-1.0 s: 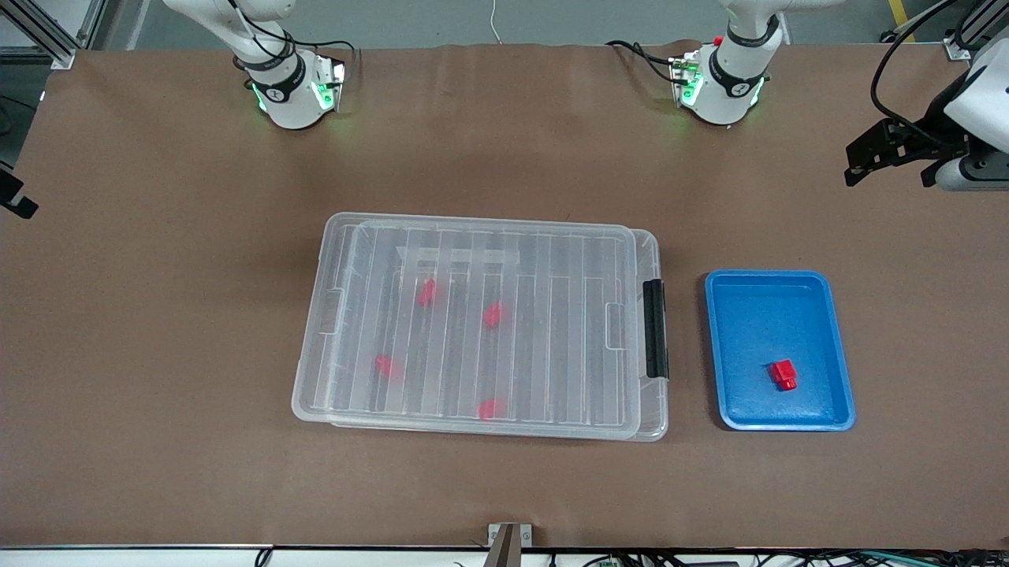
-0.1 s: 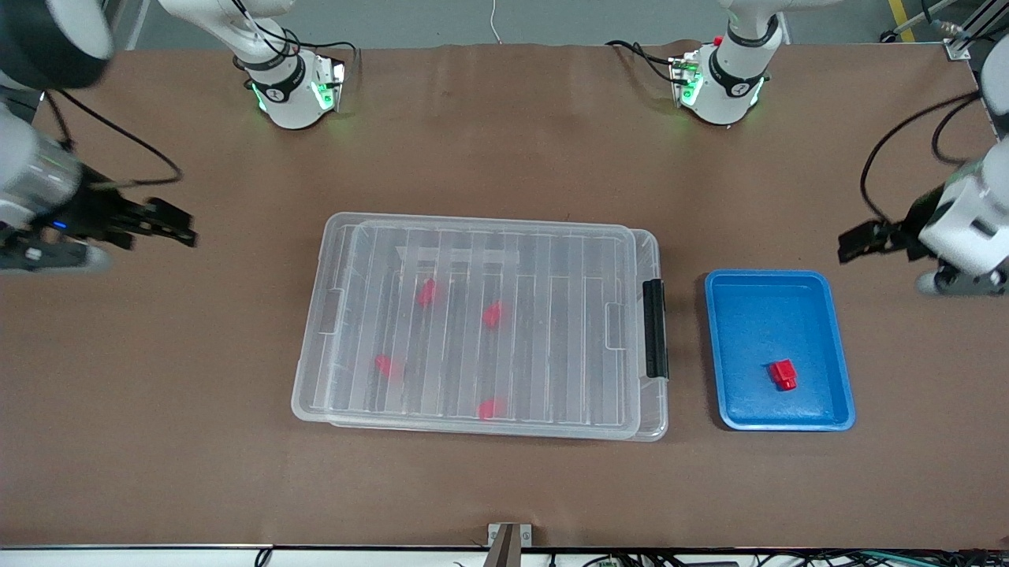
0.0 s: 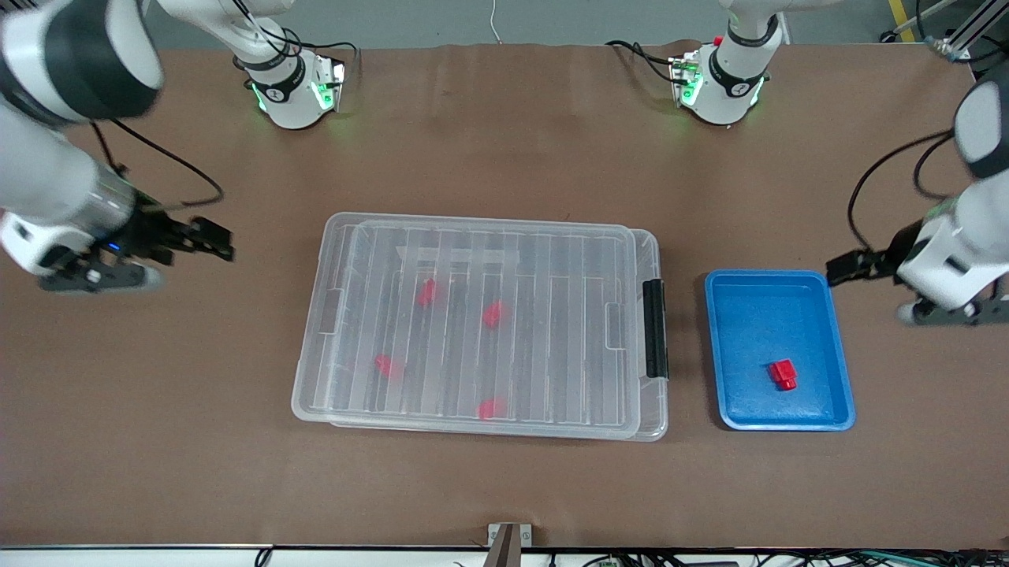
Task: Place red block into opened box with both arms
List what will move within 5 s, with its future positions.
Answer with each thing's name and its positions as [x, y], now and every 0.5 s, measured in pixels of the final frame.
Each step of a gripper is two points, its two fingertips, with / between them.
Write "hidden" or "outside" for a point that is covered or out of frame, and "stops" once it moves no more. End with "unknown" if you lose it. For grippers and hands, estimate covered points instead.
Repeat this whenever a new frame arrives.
red block: [784, 375] [784, 375] [784, 375] [785, 379] [804, 388] [703, 351] hidden hidden hidden hidden [591, 332]
clear plastic lid: [473, 324] [471, 325] [454, 326] [392, 325] [362, 323] stops
robot's left gripper: [830, 282]/[890, 280] [781, 354]/[825, 350] [772, 370]/[812, 362] [768, 371]/[787, 367] [789, 382]/[805, 379] [690, 342]/[709, 339] [596, 318]/[613, 317] [582, 324]/[599, 323] [581, 327]/[597, 327] [561, 339]/[605, 340] [617, 323]/[673, 320]
robot's right gripper: [176, 261]/[232, 256] [287, 326]/[334, 319] [280, 331]/[326, 325] [218, 333]/[263, 328] [185, 334]/[230, 329] [147, 345]/[198, 343] [15, 238]/[74, 247] [11, 213]/[70, 224] [11, 207]/[69, 218] [12, 208]/[70, 218] [37, 225]/[96, 225]

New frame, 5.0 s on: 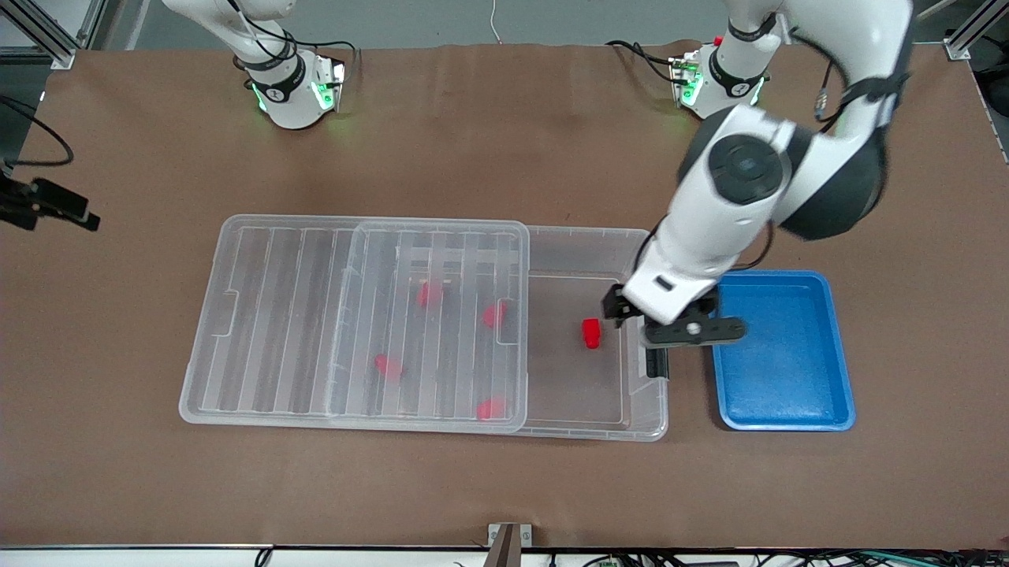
clear plastic lid: [361, 323] [361, 323] [368, 323] [411, 323] [459, 324] [473, 324] stops
robot's left gripper: [617, 323]/[673, 320] [742, 287]/[807, 276] [801, 240]/[875, 236] [857, 192]/[930, 191] [844, 177]/[916, 178] stops
robot's right gripper: [37, 225]/[96, 225] [131, 323]/[144, 320] [199, 329]/[199, 329] [251, 328]/[252, 328] [295, 328]/[295, 328] [306, 327]/[306, 327] [306, 328]/[308, 327] [193, 334]/[229, 331] [46, 216]/[103, 221] [6, 183]/[68, 192] [5, 191]/[66, 200]

